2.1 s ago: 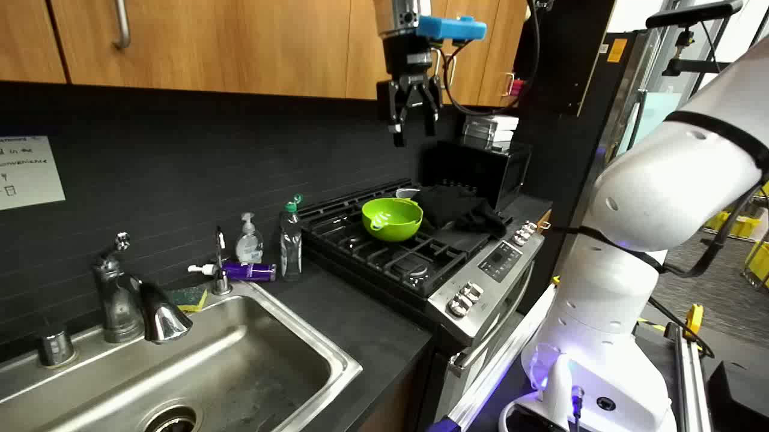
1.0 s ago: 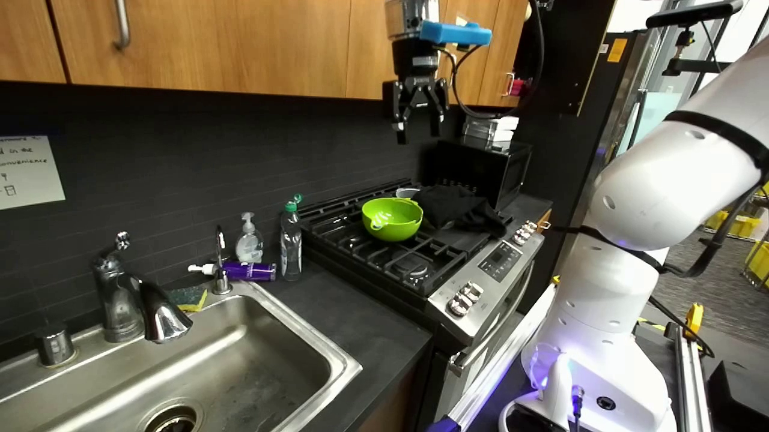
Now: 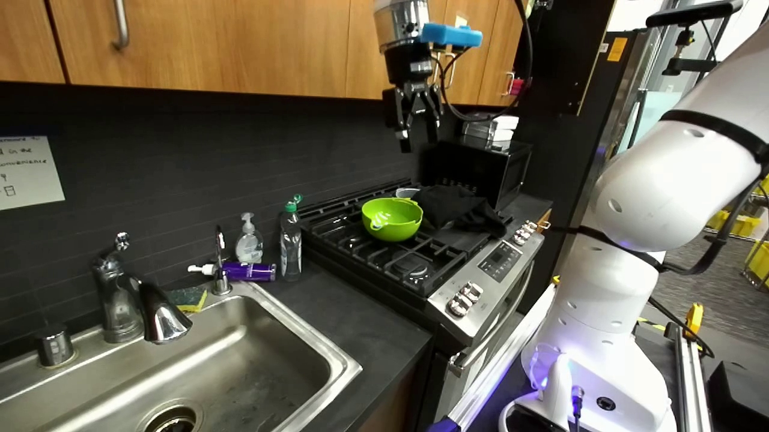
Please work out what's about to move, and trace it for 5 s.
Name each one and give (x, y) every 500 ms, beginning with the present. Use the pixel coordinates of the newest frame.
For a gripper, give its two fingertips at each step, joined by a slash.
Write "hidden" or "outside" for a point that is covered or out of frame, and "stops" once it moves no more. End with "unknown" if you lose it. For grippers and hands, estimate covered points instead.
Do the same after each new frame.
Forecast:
gripper: (432, 144)/(409, 154) (410, 141)/(381, 148) (404, 141)/(371, 143) (393, 143)/(360, 144) (373, 169)/(337, 158) (345, 181)/(308, 161) (339, 175)/(305, 153) (331, 185)/(298, 164) (336, 206)/(305, 187) (342, 241)/(314, 222) (340, 251)/(312, 232)

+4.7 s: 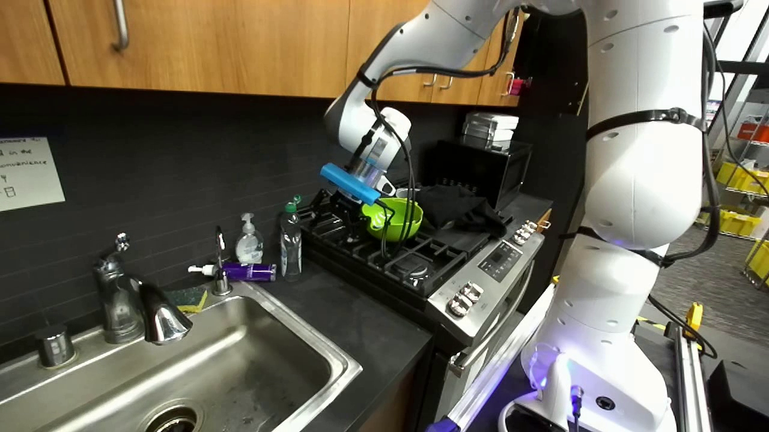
gripper: (341, 248)/(313, 230) (344, 257)/(315, 239) (363, 270)/(337, 251) (367, 264)/(348, 242) (358, 257)/(339, 236) (357, 260)/(335, 239) (354, 265)/(331, 244) (352, 269)/(328, 248) (349, 275)/(322, 257) (350, 271)/(322, 256) (351, 259)/(325, 242)

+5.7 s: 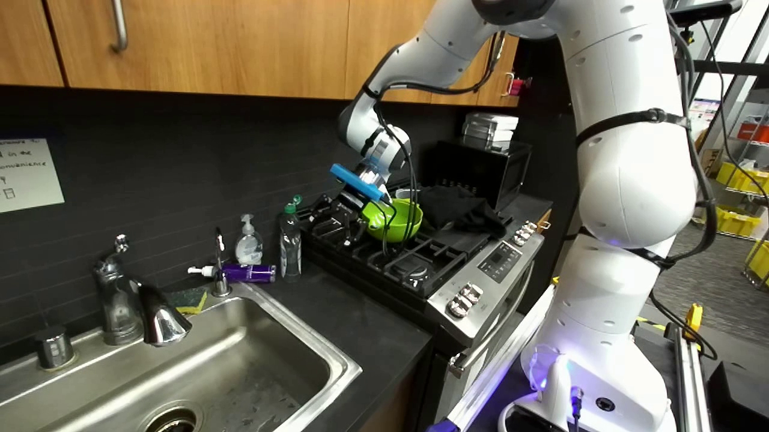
gripper: (337, 251)/(310, 233) (333, 247)/(305, 227) (333, 228)/(311, 208) (320, 204)/(312, 184) (310, 210)/(306, 187) (305, 218)/(301, 195) (305, 223)/(301, 199) (305, 226)/(300, 202) (304, 224)/(298, 199) (300, 226)/(292, 201) (300, 228)/(290, 203)

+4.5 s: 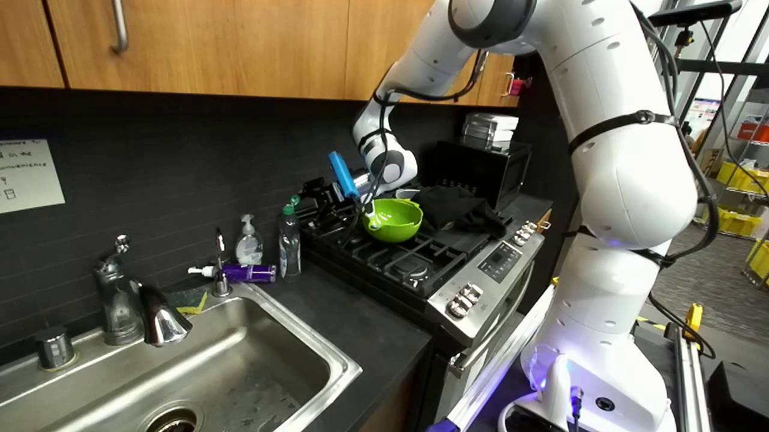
gripper: (300, 226)/(292, 201) (300, 228)/(290, 203) (303, 228)/(292, 205) (305, 226)/(295, 204) (305, 227)/(295, 205) (306, 229)/(297, 208) (306, 230)/(297, 209) (303, 236)/(290, 217) stops

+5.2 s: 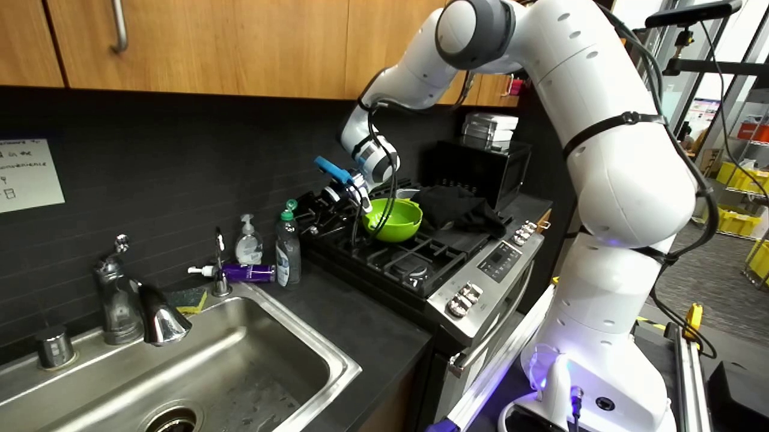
gripper: (302, 236)/(287, 220) (303, 234)/(282, 219) (303, 234)/(282, 219) (303, 235)/(283, 219) (305, 237)/(286, 221) (311, 240)/(290, 225) (309, 251)/(285, 237) (309, 251)/(286, 237) (306, 251)/(286, 239) (302, 251)/(288, 242) (309, 251)/(287, 236)

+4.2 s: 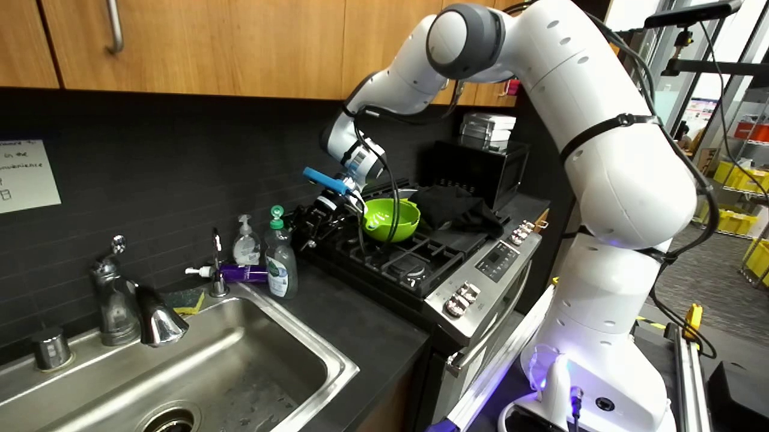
gripper: (302, 251)/(288, 242) (305, 251)/(287, 240) (309, 251)/(286, 236) (309, 251)/(285, 235) (306, 250)/(285, 231) (324, 257)/(305, 237) (334, 246)/(317, 225) (340, 233)/(323, 211) (329, 228)/(312, 205) (293, 196)/(290, 174) (276, 199)/(282, 182)

